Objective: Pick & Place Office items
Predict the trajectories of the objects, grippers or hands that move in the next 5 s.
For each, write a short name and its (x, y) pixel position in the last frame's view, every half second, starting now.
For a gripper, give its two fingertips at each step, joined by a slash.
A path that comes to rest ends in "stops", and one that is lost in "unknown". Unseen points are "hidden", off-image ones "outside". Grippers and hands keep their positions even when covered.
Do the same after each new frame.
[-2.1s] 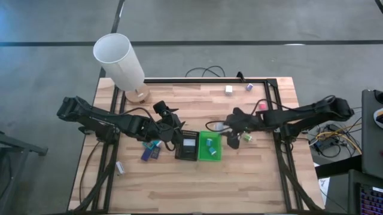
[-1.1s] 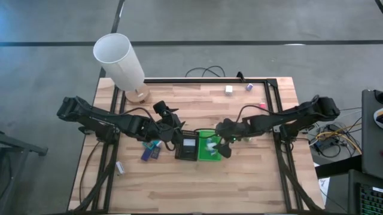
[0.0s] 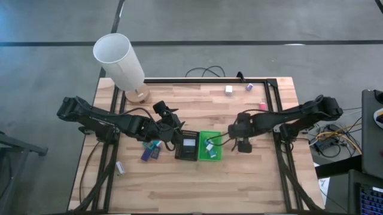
pale green plug adapter: hidden hidden hidden hidden hidden (222, 135) hidden hidden hidden hidden (214, 148)
robot's right gripper: (238, 141)/(238, 129) (239, 141)/(239, 129) (238, 142)/(238, 132) (237, 136)/(237, 132) (234, 130)/(234, 125) (219, 140)/(220, 135) (214, 145)/(214, 140) (209, 149)/(210, 144) (211, 148)/(212, 142) (212, 149)/(213, 140) (226, 137)/(227, 128)

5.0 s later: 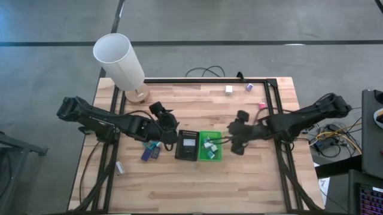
robot's left gripper: (173, 110)/(179, 122) (160, 127)/(165, 139) (159, 134)/(164, 145) (160, 134)/(163, 146) (155, 132)/(154, 144) (156, 133)/(154, 145) (157, 133)/(154, 144) (161, 134)/(157, 145) (159, 135)/(156, 146) stops
robot's right gripper: (226, 137)/(227, 128) (233, 132)/(235, 123) (233, 131)/(234, 122) stops

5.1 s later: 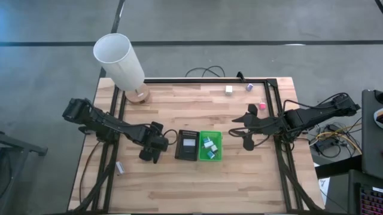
blue plug adapter: hidden hidden hidden hidden hidden hidden hidden (189, 139) (196, 143) stops
robot's left gripper: (158, 136)/(154, 147) (159, 132)/(156, 143) (159, 131)/(155, 142) (161, 133)/(156, 141) (161, 137)/(157, 144) (160, 138)/(158, 143) (171, 134)/(170, 139) (190, 137)/(189, 143) (196, 142)/(195, 148) stops
robot's right gripper: (230, 131)/(232, 122) (230, 131)/(232, 122) (230, 131)/(232, 122) (230, 131)/(232, 122) (230, 131)/(232, 122) (230, 131)/(232, 122) (230, 131)/(232, 122) (231, 132)/(232, 123) (226, 143)/(224, 134) (223, 148)/(220, 139) (212, 150)/(209, 141)

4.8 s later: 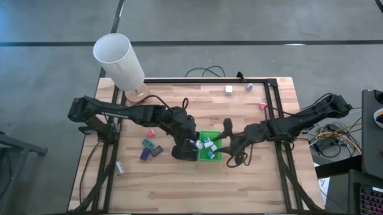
blue plug adapter: (198, 145) (199, 145) (199, 145) (199, 145) (198, 146) (197, 146) (202, 143) (214, 138) (223, 138) stops
robot's left gripper: (199, 142)/(198, 148) (199, 142)/(198, 148) (198, 142)/(197, 148) (198, 143)/(197, 148) (198, 143)/(197, 148) (199, 140)/(196, 151) (188, 135)/(186, 146) (183, 127)/(183, 139) (180, 117)/(183, 130) (187, 119)/(191, 132) (183, 118)/(187, 129)
robot's right gripper: (215, 150)/(212, 141) (205, 149)/(202, 140) (198, 150)/(195, 141) (198, 150)/(194, 143) (197, 150)/(194, 144) (198, 150)/(196, 144) (203, 147)/(200, 141) (216, 139)/(215, 133) (225, 141)/(225, 134) (222, 144)/(222, 137) (223, 140)/(223, 134)

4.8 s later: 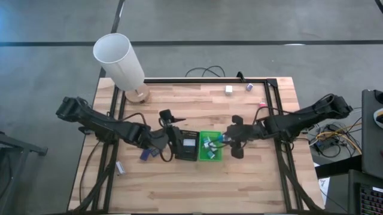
blue plug adapter: (222, 138) (224, 139) (221, 142) (217, 144) (209, 143) (212, 141) stops
robot's left gripper: (186, 119)/(190, 131) (179, 116)/(184, 128) (172, 119)/(175, 132) (170, 120)/(173, 133) (171, 120)/(173, 133) (171, 120)/(173, 133) (171, 120)/(173, 133) (170, 116)/(173, 130) (169, 111)/(173, 125) stops
robot's right gripper: (222, 142)/(223, 136) (223, 143)/(223, 138) (222, 145)/(222, 139) (216, 148)/(216, 143) (212, 146)/(212, 140) (211, 143)/(213, 130) (224, 110)/(230, 100) (229, 85)/(238, 81) (219, 84)/(229, 82) (226, 87)/(236, 85) (226, 90)/(236, 89)

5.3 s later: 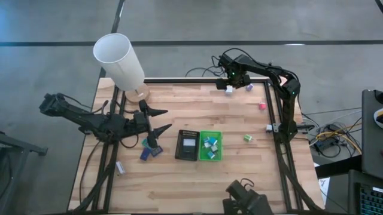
white cube charger: (229, 90) (229, 90) (228, 90) (229, 89) (230, 87) (228, 87) (222, 98) (211, 119) (206, 138) (208, 143) (210, 148)
robot's right gripper: (225, 91)/(235, 90) (222, 91)/(232, 90) (223, 92)/(232, 92) (224, 91)/(229, 91) (225, 88)/(230, 87) (226, 84)/(230, 80) (220, 101)/(224, 95) (210, 127)/(211, 120) (205, 144)/(205, 137) (205, 150)/(206, 144) (210, 152)/(212, 145)

